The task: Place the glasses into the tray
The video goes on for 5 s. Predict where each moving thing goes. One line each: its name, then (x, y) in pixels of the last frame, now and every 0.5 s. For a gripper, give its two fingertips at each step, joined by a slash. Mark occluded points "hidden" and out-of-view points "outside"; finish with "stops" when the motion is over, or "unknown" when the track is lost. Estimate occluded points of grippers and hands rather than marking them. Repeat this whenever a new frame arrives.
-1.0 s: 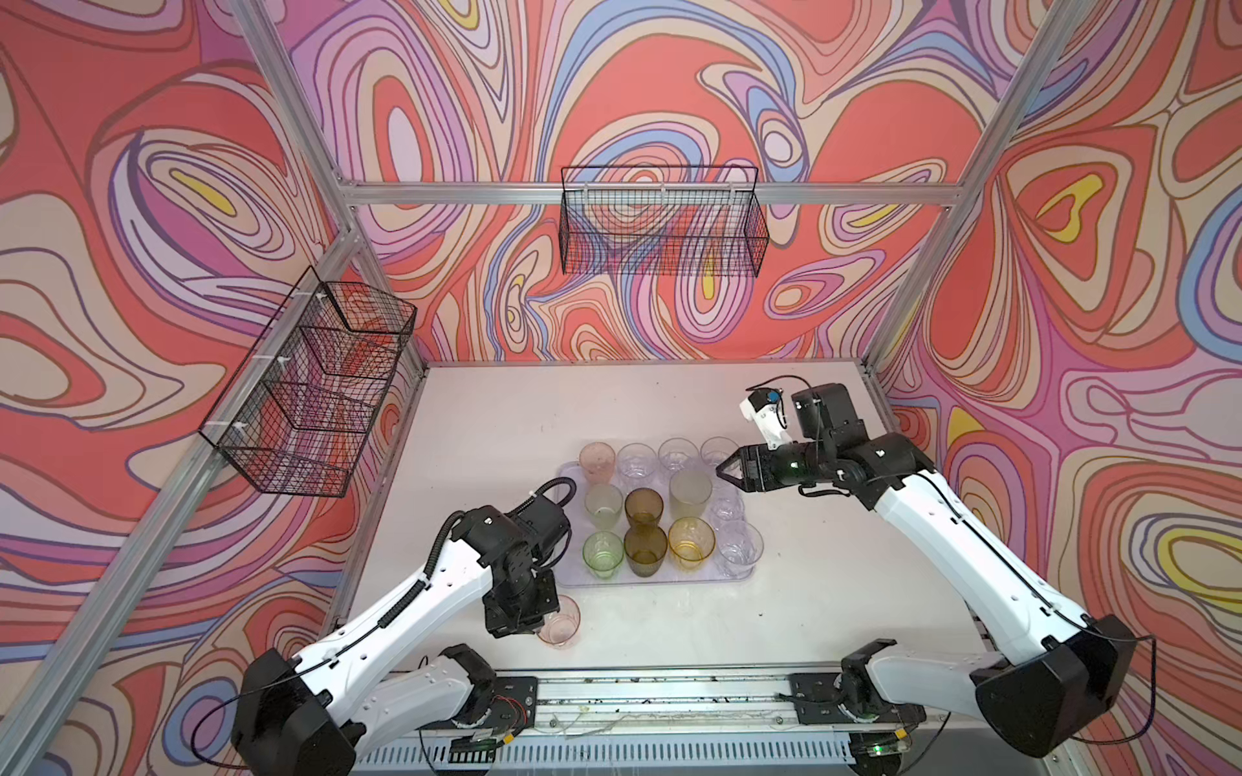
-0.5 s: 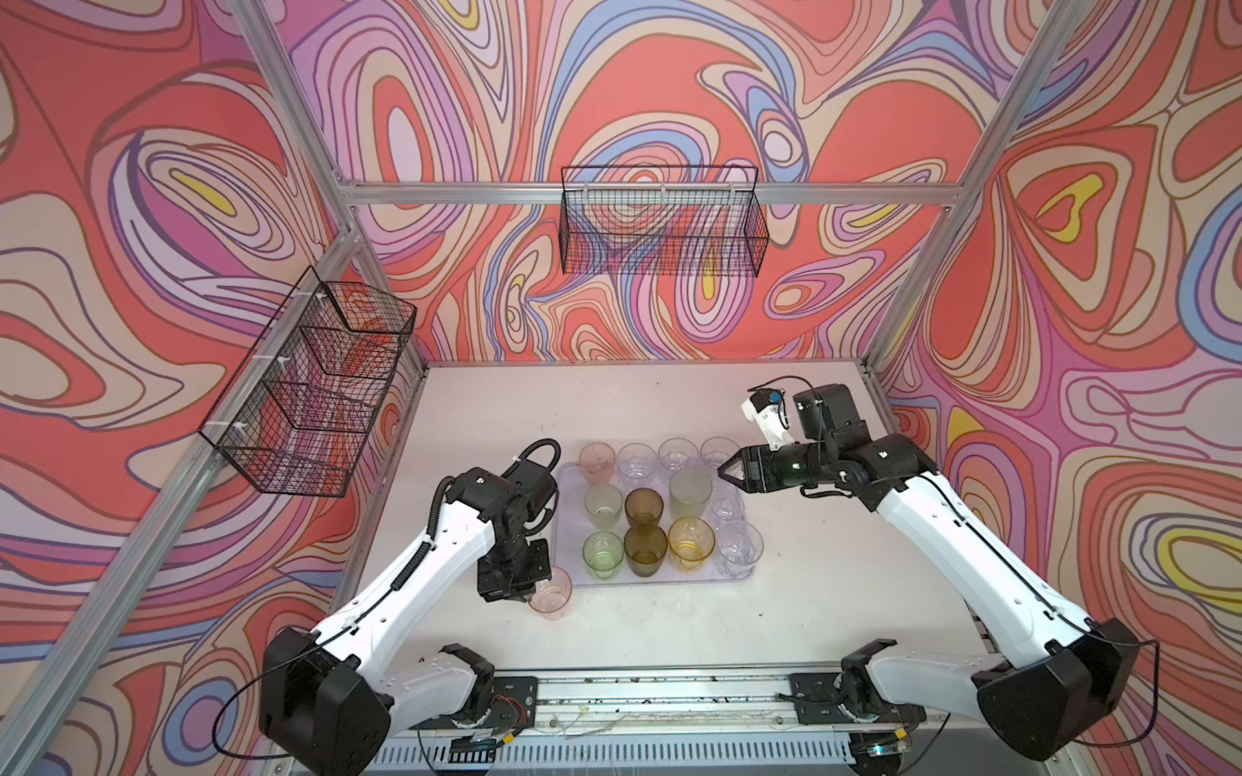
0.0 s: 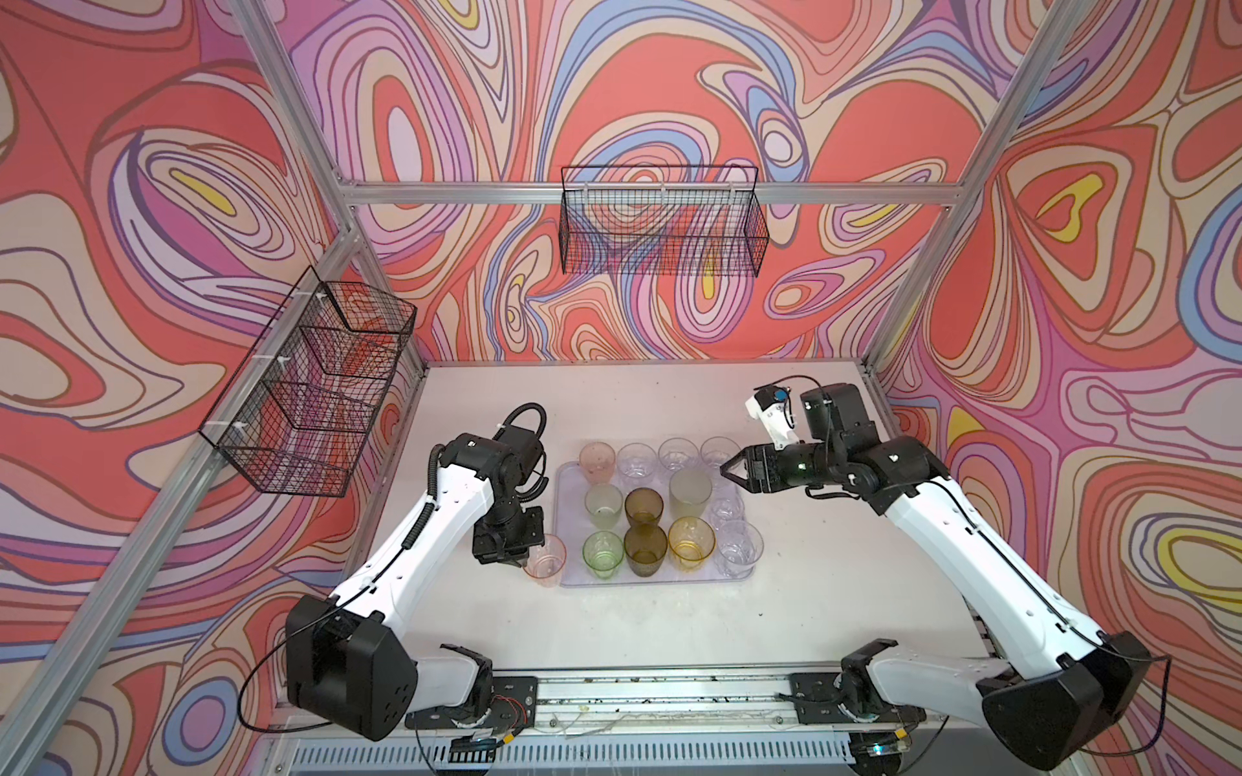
pink glass: (545, 559) (549, 533) (557, 521) (564, 515) (569, 518) stops
robot's left gripper: (523, 563)/(524, 563) (528, 536)/(530, 536) (537, 522)/(539, 522) (546, 519)/(548, 519) (549, 520)/(551, 520) (551, 529)/(553, 529) (550, 529)/(554, 529) (548, 529)/(558, 528) (534, 488)/(565, 485) (493, 427)/(549, 423) (465, 443)/(515, 437)
robot's right gripper: (722, 471)/(744, 467) (723, 471)/(744, 468) (723, 473)/(745, 469) (723, 473)/(745, 469) (723, 474)/(745, 470) (723, 475)/(746, 470) (723, 475)/(746, 470) (724, 475)/(746, 470) (730, 470)/(758, 465) (757, 430)/(807, 424) (817, 414)/(868, 425)

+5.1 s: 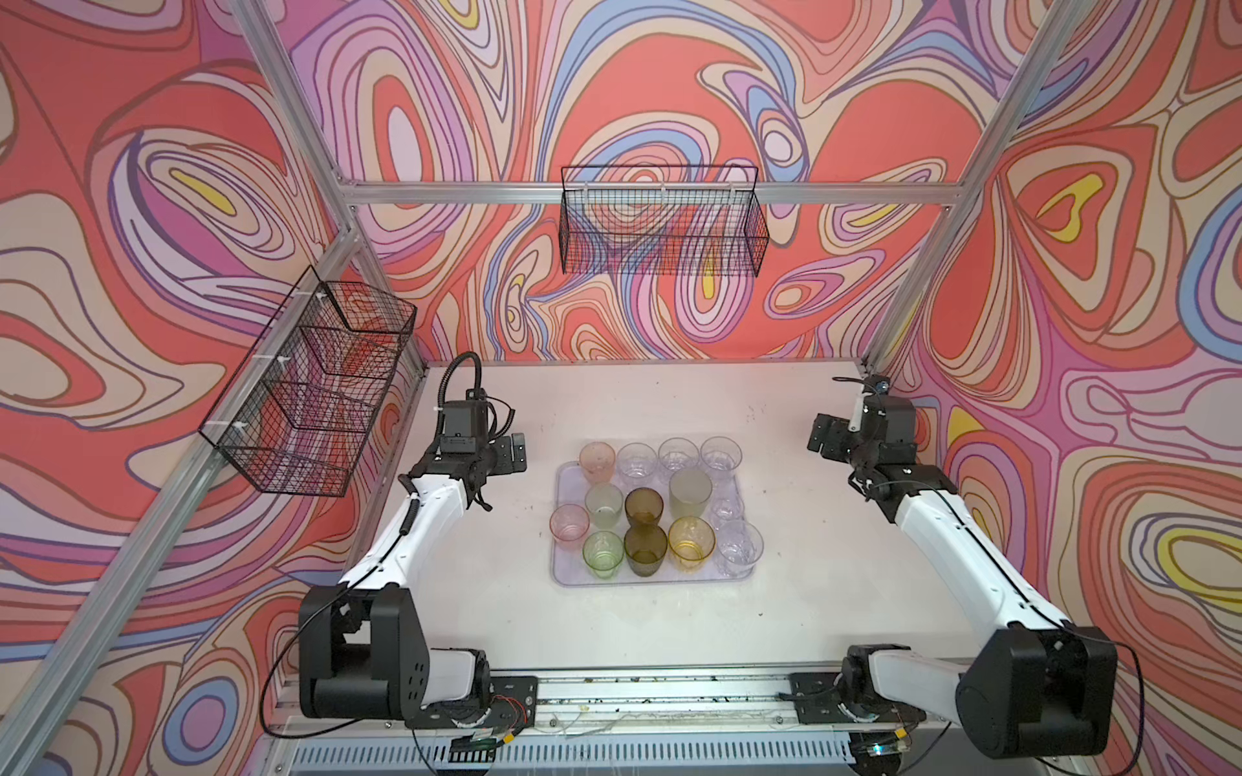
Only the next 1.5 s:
robot's left gripper: (469, 452)/(517, 448) (475, 472)/(521, 469) stops
robot's right gripper: (814, 423)/(863, 434) (791, 452)/(835, 457) (777, 458)/(818, 458) (778, 450)/(820, 452)

